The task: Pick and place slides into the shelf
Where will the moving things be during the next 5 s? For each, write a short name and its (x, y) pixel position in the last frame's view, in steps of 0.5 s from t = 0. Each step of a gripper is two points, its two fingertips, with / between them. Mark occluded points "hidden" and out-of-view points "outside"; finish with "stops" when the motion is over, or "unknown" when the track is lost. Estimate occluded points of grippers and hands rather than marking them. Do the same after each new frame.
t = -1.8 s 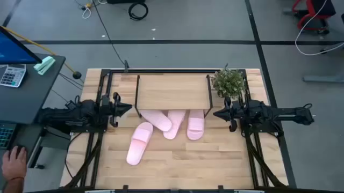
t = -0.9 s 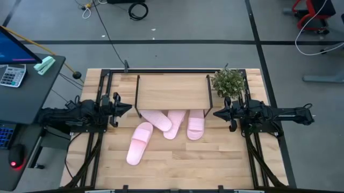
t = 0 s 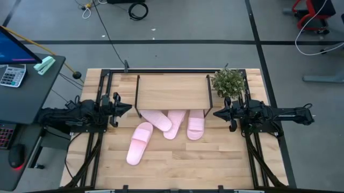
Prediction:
robot's left gripper: (132, 106)/(132, 107) (132, 106)/(132, 107) (132, 106)/(132, 107) (130, 100)/(130, 100) (127, 107)/(126, 108) (143, 124)/(143, 125) (144, 152)/(144, 153) (142, 153)/(143, 157) (134, 134)/(136, 143) (140, 136)/(140, 143) (142, 136)/(142, 143)
robot's right gripper: (213, 114)/(213, 114) (213, 114)/(213, 114) (213, 114)/(213, 114) (214, 106)/(214, 106) (219, 114)/(218, 114) (231, 124)/(231, 124) (232, 128)/(231, 127) (223, 133)/(223, 133) (224, 139)/(222, 138) stops

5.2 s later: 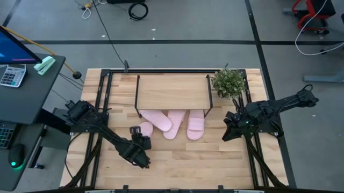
pink slide sandal: (140, 143) (139, 143) (144, 155) (156, 133) (163, 108) (161, 84) (156, 77) (153, 82) (153, 83) stops
robot's left gripper: (142, 136)/(143, 141) (140, 139)/(141, 140) (141, 146)/(141, 147) (151, 130)/(151, 131) (158, 102)/(159, 102) (155, 74)/(155, 74) (153, 68)/(153, 68) (148, 76)/(148, 76) stops

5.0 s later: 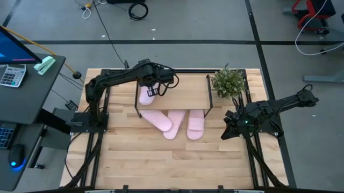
robot's left gripper: (148, 76)/(148, 76) (148, 77)/(148, 77) (148, 79)/(148, 79) (148, 79)/(149, 82) (150, 80)/(153, 85) (159, 76)/(161, 83) (170, 90)/(172, 95) (176, 109)/(178, 116) (182, 109)/(185, 116) (181, 115)/(184, 121) (176, 118)/(179, 125)
robot's right gripper: (222, 139)/(221, 139) (222, 139)/(221, 139) (222, 139)/(221, 139) (222, 139)/(221, 139) (222, 139)/(221, 139) (222, 139)/(221, 139) (222, 140)/(222, 139) (226, 145)/(225, 144) (217, 148)/(216, 146) (210, 155)/(208, 153) (203, 152)/(200, 145)

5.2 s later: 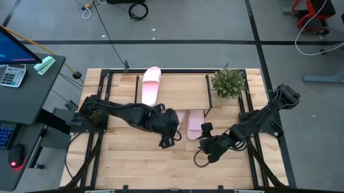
pink slide sandal: hidden (154, 117) (154, 117) (154, 117) (154, 117) (155, 117) (157, 118) (160, 122) (165, 127) (170, 112) (182, 84)
robot's left gripper: (172, 123)/(174, 130) (168, 130)/(170, 137) (161, 130)/(163, 138) (157, 126)/(159, 134) (157, 128)/(160, 135) (158, 129)/(160, 135) (158, 129)/(160, 135) (158, 125)/(160, 131) (156, 117)/(159, 123) (151, 107)/(155, 112) (150, 103)/(153, 108)
robot's right gripper: (198, 148)/(196, 140) (180, 146)/(179, 139) (174, 134)/(172, 127) (170, 135)/(166, 128) (168, 133)/(163, 126) (166, 128)/(163, 122) (165, 127)/(165, 126) (167, 129)/(167, 127) (176, 132)/(176, 129) (186, 117)/(187, 115) (204, 93)/(205, 91)

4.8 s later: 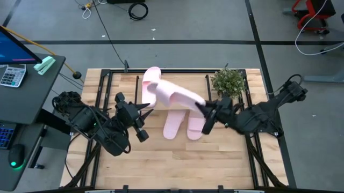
pink slide sandal: (176, 95) (191, 68) (185, 63) (194, 44) (216, 31) (217, 37) (218, 32) (209, 20) (194, 15) (189, 18) (188, 20)
robot's left gripper: (150, 104)/(153, 109) (149, 96)/(153, 100) (148, 78)/(152, 82) (162, 78)/(166, 81) (192, 59)/(194, 63) (186, 37)/(188, 40) (186, 36)/(188, 42) (185, 39)/(186, 45) stops
robot's right gripper: (196, 102)/(197, 100) (209, 80)/(211, 79) (204, 73)/(205, 73) (215, 56)/(216, 56) (242, 45)/(242, 44) (241, 53)/(240, 52) (244, 50)/(244, 48) (230, 40)/(231, 38) (212, 36)/(212, 35) (210, 39)/(210, 38) (218, 39)/(218, 37)

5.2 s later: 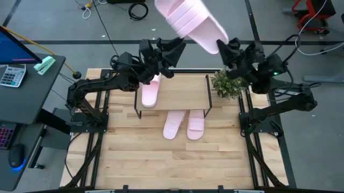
pink slide sandal: (191, 20) (177, 32) (177, 33) (173, 33) (169, 41) (167, 57) (172, 65) (175, 67) (176, 66) stops
robot's left gripper: (183, 37)/(185, 43) (184, 38)/(186, 44) (183, 37)/(185, 42) (181, 37)/(183, 40) (174, 49)/(176, 51) (168, 64)/(170, 66) (168, 71)/(170, 73) (175, 75)/(177, 76) (176, 75)/(178, 76) (175, 74)/(178, 75) (177, 76)/(179, 78)
robot's right gripper: (218, 39)/(218, 38) (207, 47)/(207, 46) (203, 51)/(203, 49) (204, 55)/(203, 50) (211, 64)/(211, 54) (203, 80)/(205, 69) (191, 78)/(195, 66) (178, 76)/(182, 67) (181, 64)/(185, 57) (178, 65)/(180, 60) (183, 55)/(183, 54)

